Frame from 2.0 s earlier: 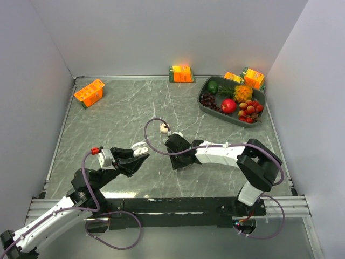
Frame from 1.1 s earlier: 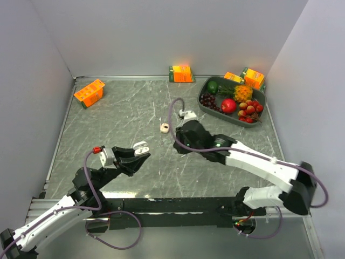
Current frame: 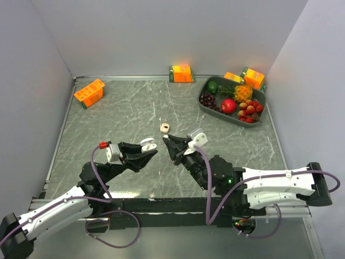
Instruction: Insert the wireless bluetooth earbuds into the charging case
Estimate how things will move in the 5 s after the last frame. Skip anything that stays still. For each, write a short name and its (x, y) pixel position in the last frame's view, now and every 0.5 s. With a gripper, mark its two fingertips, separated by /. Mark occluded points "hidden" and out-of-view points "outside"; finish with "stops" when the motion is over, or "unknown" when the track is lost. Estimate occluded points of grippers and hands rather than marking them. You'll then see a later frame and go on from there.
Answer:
white earbud: (165, 137) (159, 141) (155, 143) (154, 145) (155, 144) (156, 143) (156, 144) (156, 144) (154, 146) (153, 146) hidden
robot's right gripper: (164, 137)/(167, 135) (158, 142)/(160, 140) (154, 144)/(157, 142) (152, 145)/(155, 143) (154, 143)/(157, 141) (155, 143)/(157, 141) (155, 144)/(157, 142) (154, 145)/(157, 143) (152, 148)/(157, 143) (154, 144)/(164, 136) (161, 120)/(161, 120)

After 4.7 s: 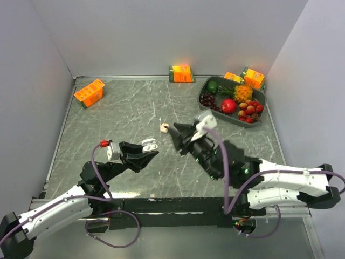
white charging case: (149, 145) (152, 150) (154, 153) (153, 151) (151, 142) (149, 125) (146, 122) (142, 126) (141, 128) (140, 128) hidden
robot's left gripper: (156, 146)/(158, 151) (159, 152)/(160, 157) (159, 153)/(161, 158) (158, 151)/(160, 157) (156, 142)/(160, 145) (147, 134)/(150, 133) (148, 123)/(150, 121) (144, 129)/(147, 126) (139, 135)/(144, 130) (124, 141)/(134, 134) (130, 134)/(145, 127)
robot's right gripper: (168, 127)/(173, 123) (150, 137)/(150, 137) (150, 144)/(150, 144) (149, 148)/(149, 148) (182, 127)/(182, 127) (178, 145)/(178, 145) (177, 144)/(177, 144) (177, 145)/(177, 145) (177, 145)/(177, 144) (178, 143)/(180, 142) (177, 141)/(189, 137)

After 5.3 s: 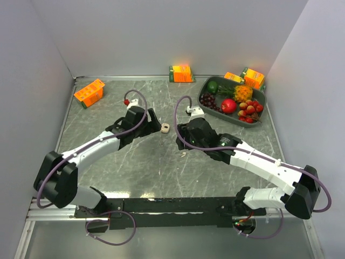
beige charging case: (165, 128) (165, 128) (165, 128) (165, 128) (165, 128) (162, 129) hidden hidden hidden (164, 150) (164, 150)
robot's left gripper: (144, 131)/(160, 126) (139, 137)/(156, 132) (136, 142)/(152, 137) (151, 129)/(166, 125) (157, 127)/(172, 126) (156, 127)/(167, 129) (155, 142)/(162, 145) (161, 146)/(165, 154) (162, 142)/(168, 154) (147, 123)/(165, 128) (159, 139)/(174, 130)
robot's right gripper: (177, 140)/(189, 138) (176, 137)/(188, 136) (168, 125)/(179, 125) (181, 130)/(192, 130) (182, 133)/(193, 134) (184, 131)/(195, 131) (190, 133)/(201, 133) (192, 137)/(203, 137) (194, 136)/(205, 136) stops

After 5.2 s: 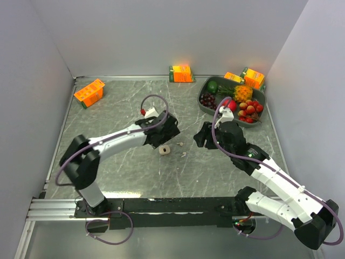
beige charging case: (164, 150) (164, 150) (164, 150) (164, 150) (164, 150) hidden hidden (165, 162) (166, 159) (166, 158) (164, 157)
robot's left gripper: (160, 143)/(176, 133) (156, 152)/(172, 144) (155, 155)/(171, 149) (155, 154)/(169, 151) (154, 154)/(169, 151) (158, 153)/(168, 151) (154, 159)/(165, 160) (164, 158)/(168, 169) (164, 151)/(169, 163) stops
robot's right gripper: (195, 136)/(206, 136) (195, 137)/(206, 137) (196, 138)/(207, 138) (196, 139)/(207, 139) (197, 141)/(208, 141) (198, 140)/(209, 140) (196, 139)/(206, 138) (178, 146)/(188, 142) (168, 156)/(178, 151) (164, 156)/(175, 150) (164, 156)/(175, 150)

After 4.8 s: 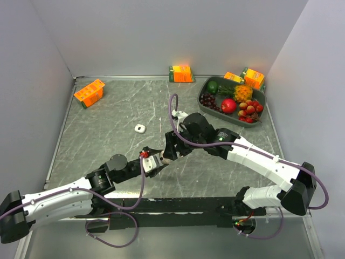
beige charging case: (165, 158) (163, 156) (163, 155) (158, 149) (159, 149) (161, 150) (162, 148) (166, 146) (173, 147) (173, 152) (172, 155)
robot's left gripper: (163, 151)/(168, 163) (161, 151)/(166, 163) (159, 150)/(164, 162) (153, 145)/(161, 155) (155, 146)/(163, 156) (157, 146)/(164, 157) (158, 146)/(165, 156) (156, 142)/(168, 161) (158, 144)/(167, 165) (170, 152)/(170, 171) (172, 152)/(171, 169)
robot's right gripper: (164, 156)/(175, 150) (164, 154)/(176, 149) (170, 149)/(182, 144) (175, 150)/(186, 148) (163, 143)/(173, 140) (161, 145)/(168, 143) (162, 146)/(165, 145) (167, 143)/(168, 142) (175, 142)/(176, 140) (174, 149)/(175, 146) (171, 151)/(172, 149)

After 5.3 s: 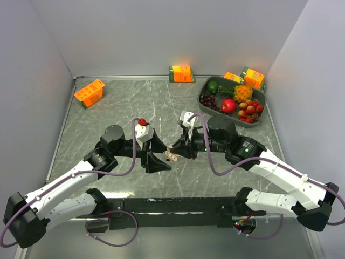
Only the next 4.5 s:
beige charging case: (171, 155) (170, 156) (167, 157) (160, 156) (157, 156) (156, 157) stops
robot's left gripper: (172, 153)/(171, 168) (172, 156)/(171, 164) (170, 160)/(169, 165) (164, 157)/(165, 163) (156, 156)/(157, 162) (159, 158)/(160, 163) (159, 159)/(160, 165) stops
robot's right gripper: (170, 150)/(171, 148) (169, 152)/(170, 149) (168, 154)/(169, 151) (170, 149)/(180, 133) (177, 153)/(190, 146) (162, 152)/(172, 137) (159, 153)/(170, 139) (159, 153)/(170, 139) (169, 146)/(181, 133) (178, 148)/(188, 145)

